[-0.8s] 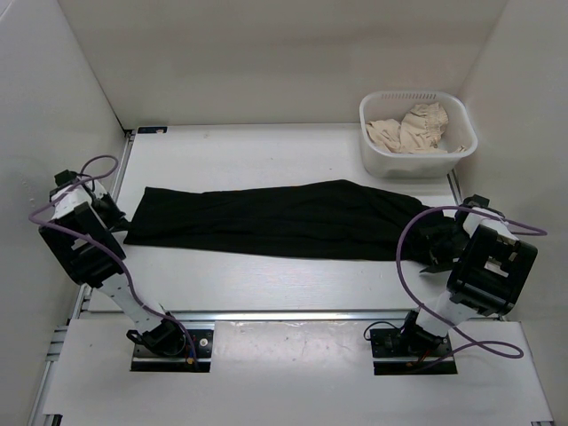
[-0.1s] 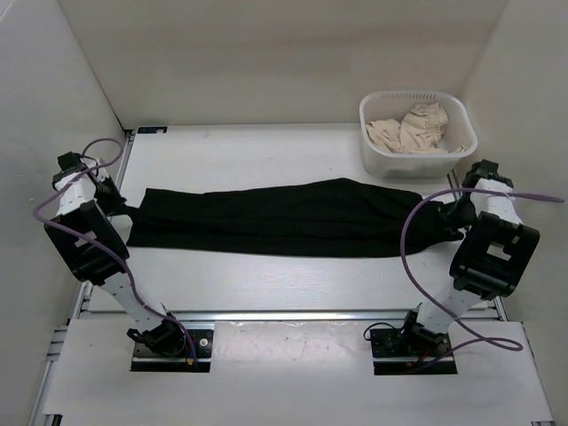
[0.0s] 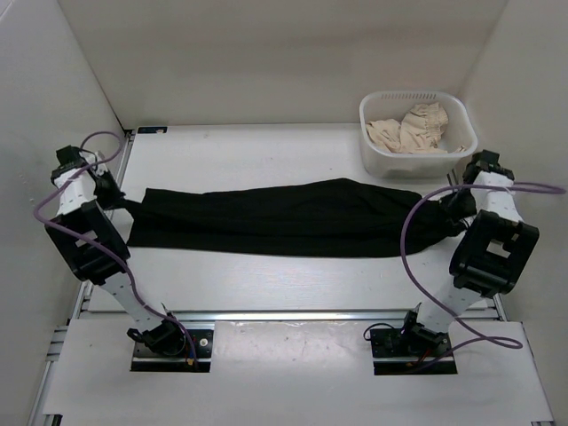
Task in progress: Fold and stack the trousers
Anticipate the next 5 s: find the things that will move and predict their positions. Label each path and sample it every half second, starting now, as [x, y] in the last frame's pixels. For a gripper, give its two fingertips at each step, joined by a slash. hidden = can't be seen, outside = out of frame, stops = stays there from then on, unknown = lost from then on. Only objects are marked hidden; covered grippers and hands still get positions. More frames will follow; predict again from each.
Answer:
black trousers: [295, 220] [300, 211] [295, 222] [295, 226] [295, 227] [294, 228] [282, 228] [258, 229] [248, 230] stops
robot's left gripper: [128, 205]/[128, 205] [120, 152]/[120, 152] [135, 238]/[136, 238] [123, 229]/[123, 229] [117, 254]/[134, 245] [121, 240]/[140, 232] [139, 254]/[158, 248] [142, 251]/[162, 246] [145, 245]/[166, 242] stops
robot's right gripper: [439, 221]/[439, 221] [443, 180]/[443, 180] [440, 228]/[440, 228] [445, 227]/[445, 227] [438, 222]/[460, 244] [431, 225]/[450, 244] [442, 225]/[443, 225] [300, 196]/[302, 195] [253, 232]/[268, 227] [245, 225]/[274, 211] [327, 239]/[354, 247]

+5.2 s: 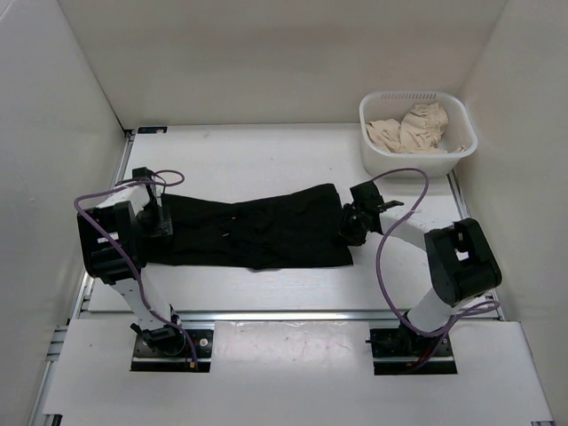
black trousers: [250, 231] [285, 233] [284, 234] [258, 247] [253, 247] [253, 243] [253, 242] [258, 241] [270, 229] stops
robot's left gripper: [144, 248]/[166, 245] [149, 239]/[174, 234] [194, 241]/[216, 239] [209, 249]/[209, 249] [211, 243]/[212, 243] [178, 233]/[190, 230] [213, 232]/[228, 234] [211, 255]/[226, 259] [220, 243]/[235, 247] [191, 191]/[220, 197] [108, 255]/[141, 247]
robot's right gripper: [332, 239]/[341, 242] [380, 219]/[380, 219] [267, 216]/[267, 216] [240, 230]/[240, 230] [212, 237]/[215, 235] [199, 250]/[221, 231] [275, 244]/[278, 243] [289, 255]/[289, 255] [302, 242]/[304, 242] [328, 183]/[357, 187] [410, 221]/[444, 238]

